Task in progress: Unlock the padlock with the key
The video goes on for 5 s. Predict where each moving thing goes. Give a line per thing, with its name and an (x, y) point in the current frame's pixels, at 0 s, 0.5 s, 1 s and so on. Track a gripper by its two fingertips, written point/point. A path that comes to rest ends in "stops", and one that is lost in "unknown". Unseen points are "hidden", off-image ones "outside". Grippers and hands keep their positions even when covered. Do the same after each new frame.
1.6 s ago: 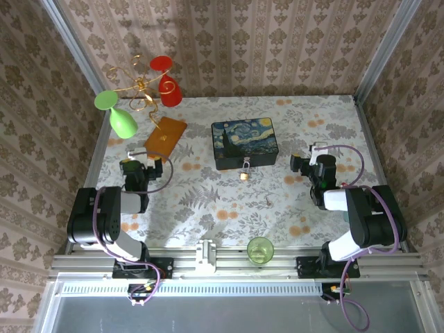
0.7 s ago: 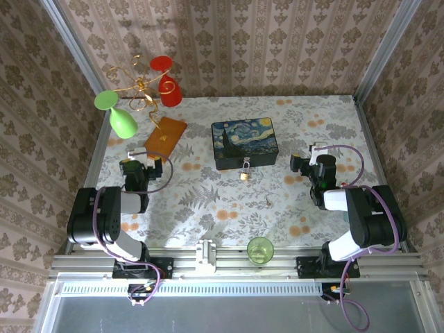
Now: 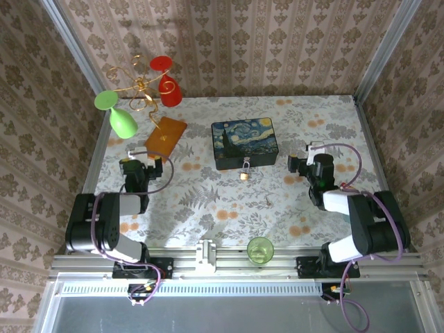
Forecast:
small silver key: (268, 201) (268, 201) (268, 201) hidden hidden hidden hidden hidden (262, 181) (256, 179) (255, 179)
robot's left gripper: (131, 159)/(155, 158) (148, 145)/(174, 143) (209, 168)/(227, 174) (228, 180)/(247, 184) (228, 183)/(248, 185) (229, 183)/(248, 184) (230, 183)/(249, 184) (231, 185)/(249, 184) (241, 180)/(251, 176) (245, 176)/(252, 171) (250, 174)/(253, 172)
robot's right gripper: (294, 155)/(318, 154) (280, 153)/(305, 153) (265, 192)/(284, 191) (267, 203)/(276, 202) (265, 203)/(272, 202) (267, 204)/(272, 203) (267, 203)/(267, 203) (268, 198)/(268, 198) (266, 182)/(266, 182) (258, 178)/(258, 178) (257, 179)/(257, 179)

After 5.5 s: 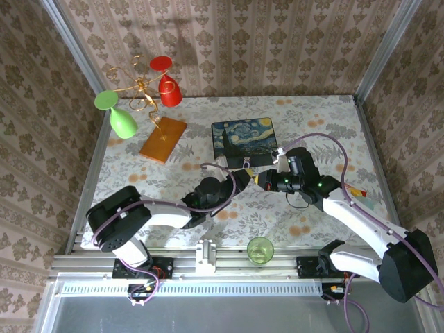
small silver key: (254, 178) hidden hidden hidden hidden hidden hidden (273, 182) (274, 183) stops
robot's left gripper: (251, 171)/(251, 171) (254, 167)/(254, 167) (261, 160)/(261, 160) (261, 161)/(261, 161) (261, 160)/(261, 160) (261, 161)/(261, 161) (235, 158)/(252, 160) (234, 176)/(252, 176) (238, 171)/(254, 173) (240, 173)/(254, 175) (242, 173)/(251, 175)
robot's right gripper: (256, 179)/(257, 179) (257, 168)/(267, 169) (259, 172)/(261, 167) (261, 171)/(261, 169) (261, 172)/(261, 171) (261, 172)/(261, 172) (264, 175)/(264, 175) (272, 182)/(273, 182) (277, 184)/(277, 184) stops

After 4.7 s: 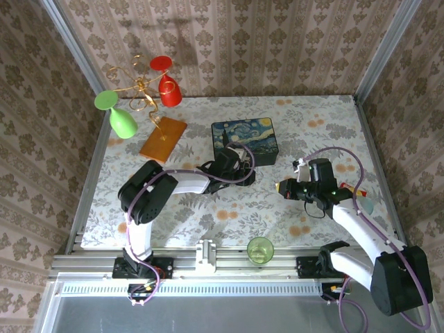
small silver key: (275, 185) (275, 185) (274, 186) (272, 186) (265, 186) (259, 183) (255, 179) (252, 177) (252, 174) stops
robot's left gripper: (241, 173)/(253, 175) (243, 173)/(250, 174) (246, 173)/(251, 174) (249, 174)/(251, 174) (249, 173)/(250, 173) (247, 171)/(249, 170) (248, 166)/(250, 165) stops
robot's right gripper: (278, 187)/(278, 187) (278, 186)/(279, 186) (278, 186)/(279, 186) (276, 188)/(276, 188) (267, 188)/(267, 188) (260, 185)/(260, 186) (256, 183)/(256, 183) (253, 179)/(253, 179) (254, 177)/(254, 177) stops

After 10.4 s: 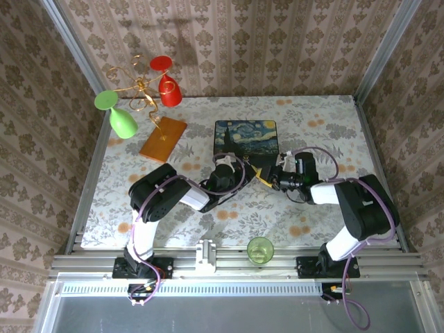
brass padlock: (252, 167) (251, 171) (253, 173) (253, 173) (253, 173) (252, 173) (252, 173) (251, 174) (250, 174) (250, 175) (247, 178)
robot's left gripper: (254, 170)/(255, 169) (253, 173)/(254, 172) (255, 175)/(256, 174) (255, 175)/(256, 174) (255, 176)/(256, 175) (255, 176)/(256, 175) (255, 176)/(256, 175) (254, 176)/(255, 175) (252, 176)/(253, 175) (240, 175)/(243, 173) (237, 181)/(241, 179)
robot's right gripper: (257, 174)/(260, 177) (261, 182)/(267, 183) (256, 182)/(260, 183) (255, 181)/(257, 181) (255, 184)/(261, 183) (253, 188)/(260, 184) (256, 184)/(257, 183) (255, 184)/(255, 184) (254, 184)/(255, 184) (257, 182)/(257, 182) (254, 186)/(255, 187)

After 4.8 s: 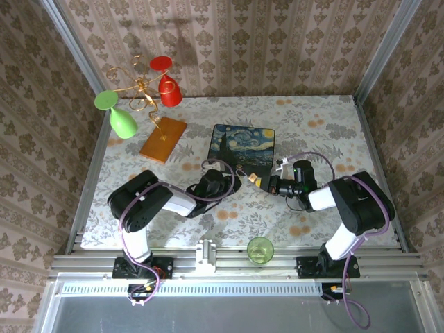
Starry Night tin box: (241, 151) (238, 150) (237, 150) (238, 150) (238, 149) (238, 149) (238, 148) (239, 147) (240, 144) (239, 140) (238, 139)
brass padlock: (250, 176) (243, 180) (241, 180) (240, 180) (239, 179) (238, 178) (237, 177) (237, 176) (238, 173) (239, 169) (238, 166)
robot's left gripper: (236, 181)/(240, 180) (236, 180)/(241, 179) (229, 179)/(233, 178) (220, 169)/(225, 169) (205, 152)/(211, 152) (206, 156)/(212, 156) (205, 157)/(212, 156) (205, 148)/(212, 148) (213, 148)/(217, 149) (216, 149)/(218, 149) (218, 151)/(220, 152)
robot's right gripper: (257, 183)/(257, 183) (250, 187)/(253, 188) (252, 180)/(260, 181) (243, 182)/(254, 181) (240, 183)/(251, 181) (235, 182)/(246, 180) (238, 181)/(245, 179) (238, 180)/(243, 179) (238, 177)/(243, 178) (238, 175)/(243, 176) (234, 169)/(238, 171)

